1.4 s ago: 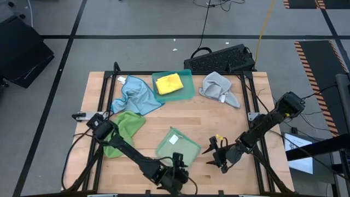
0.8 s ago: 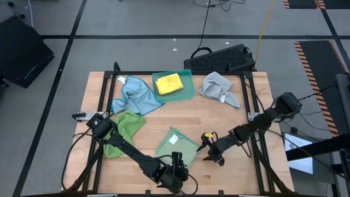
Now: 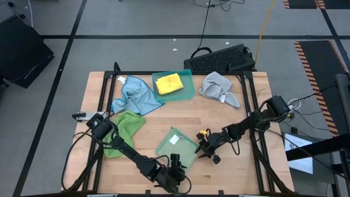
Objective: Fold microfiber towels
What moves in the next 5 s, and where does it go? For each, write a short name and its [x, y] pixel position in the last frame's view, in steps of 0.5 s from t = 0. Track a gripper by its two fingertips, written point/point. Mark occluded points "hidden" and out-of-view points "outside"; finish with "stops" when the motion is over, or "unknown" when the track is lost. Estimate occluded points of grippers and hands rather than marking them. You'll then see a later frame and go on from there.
pale green microfiber towel: [178, 149] [180, 146] [181, 143] [181, 140] [181, 137] [181, 138] [181, 140] [182, 142] stops
robot's left gripper: [187, 167]/[187, 176] [180, 158]/[180, 166] [181, 151]/[183, 159] [184, 147]/[187, 155] [188, 141]/[192, 154] [188, 146]/[188, 147] [188, 151]/[188, 151] [188, 153]/[188, 153] [188, 153]/[188, 154] [188, 153]/[188, 154] [182, 150]/[184, 160]
robot's right gripper: [199, 155]/[197, 151] [198, 154]/[198, 153] [194, 155]/[194, 155] [191, 149]/[191, 149] [190, 146]/[190, 145] [191, 149]/[191, 148] [202, 156]/[199, 145] [199, 160]/[197, 148] [196, 156]/[196, 147] [196, 155]/[196, 153] [194, 153]/[194, 153]

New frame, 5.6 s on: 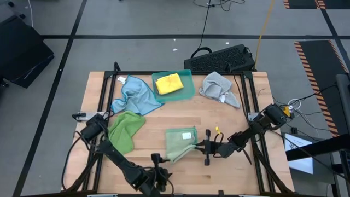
pale green microfiber towel: [181, 143] [181, 143] [182, 146] [184, 152] [184, 152] [184, 152] [185, 154] [187, 156] [187, 158] [185, 162] [184, 162]
robot's left gripper: [170, 159]/[173, 172] [171, 152]/[174, 160] [173, 158]/[173, 159] [173, 162]/[173, 162] [173, 168]/[173, 168] [172, 153]/[172, 154] [174, 172]/[174, 172] [173, 157]/[173, 157] [180, 170]/[180, 171] [174, 151]/[174, 152] [173, 162]/[173, 162]
robot's right gripper: [192, 146]/[192, 146] [191, 145]/[191, 145] [193, 151]/[193, 150] [195, 159]/[195, 159] [195, 160]/[195, 159] [193, 153]/[193, 153] [200, 169]/[200, 168] [196, 155]/[196, 155] [202, 170]/[202, 169] [198, 156]/[198, 156] [198, 160]/[198, 160]

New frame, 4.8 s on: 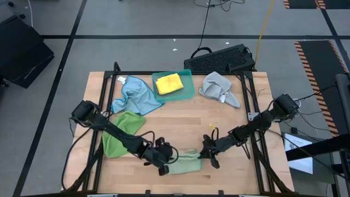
robot's left gripper: [173, 158]/[173, 158] [171, 161]/[171, 162] [171, 162]/[171, 163] [170, 161]/[171, 164] [172, 152]/[174, 161] [177, 161]/[179, 167] [177, 162]/[178, 165] [181, 164]/[181, 167] [179, 163]/[179, 166] [184, 165]/[185, 170] [182, 163]/[183, 172]
robot's right gripper: [197, 158]/[197, 158] [195, 156]/[195, 155] [193, 152]/[193, 151] [193, 152]/[192, 147] [192, 161]/[190, 158] [181, 166]/[181, 165] [182, 166]/[182, 166] [182, 166]/[182, 165] [182, 163]/[182, 163] [193, 161]/[193, 160] [202, 168]/[201, 164]

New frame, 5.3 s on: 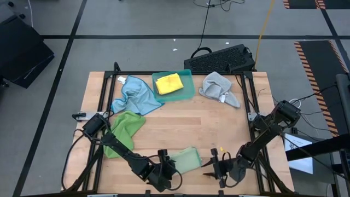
pale green microfiber towel: [182, 163] [182, 163] [182, 163] [182, 161] [182, 161] [182, 160] [180, 150] [179, 146] [179, 136] [178, 119] [172, 78]
robot's left gripper: [175, 161]/[176, 170] [177, 164]/[178, 173] [176, 162]/[178, 170] [175, 162]/[176, 169] [175, 163]/[176, 168] [176, 162]/[177, 167] [184, 163]/[185, 169] [183, 142]/[186, 155] [184, 144]/[185, 145] [182, 118]/[182, 118] [175, 78]/[175, 79]
robot's right gripper: [203, 174]/[201, 167] [204, 177]/[201, 166] [198, 174]/[195, 164] [198, 171]/[195, 159] [195, 165]/[192, 155] [194, 157]/[194, 155] [190, 153]/[190, 152] [190, 149]/[190, 149] [190, 147]/[190, 145] [205, 133]/[205, 126] [206, 126]/[206, 119]

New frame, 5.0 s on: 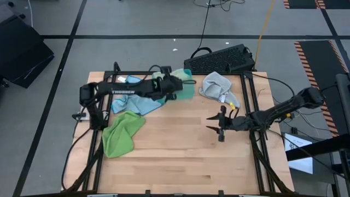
pale green microfiber towel: [172, 78] [170, 78] [169, 80] [168, 80] [168, 80] [168, 80] [168, 79] [168, 79] [168, 82] [168, 84] [168, 86]
robot's left gripper: [175, 78]/[175, 79] [172, 77]/[173, 77] [172, 79]/[172, 80] [172, 79]/[172, 80] [170, 80]/[170, 80] [171, 80]/[171, 80] [169, 78]/[169, 79] [171, 79]/[171, 79] [170, 79]/[170, 81] [170, 77]/[171, 85] [169, 82]/[171, 88]
robot's right gripper: [206, 126]/[206, 119] [204, 106]/[207, 101] [190, 90]/[192, 85] [181, 86]/[183, 77] [181, 87]/[183, 78] [178, 85]/[180, 77] [180, 83]/[182, 74] [176, 83]/[178, 75] [177, 82]/[177, 81] [177, 84]/[178, 84] [177, 86]/[178, 84]

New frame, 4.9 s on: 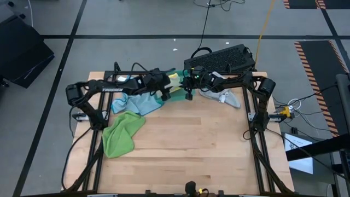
robot's left gripper: [169, 80]/[172, 87] [165, 88]/[167, 90] [174, 84]/[175, 86] [171, 89]/[172, 91] [166, 86]/[167, 88] [166, 82]/[167, 84] [159, 92]/[160, 94] [150, 113]/[152, 115] [142, 128]/[145, 133] [128, 132]/[137, 136] [125, 137]/[133, 138]
robot's right gripper: [177, 86]/[178, 85] [181, 89]/[182, 83] [194, 94]/[194, 88] [199, 101]/[199, 94] [199, 100]/[199, 94] [199, 101]/[199, 95] [200, 112]/[200, 106] [200, 124]/[199, 118] [204, 134]/[203, 128] stops

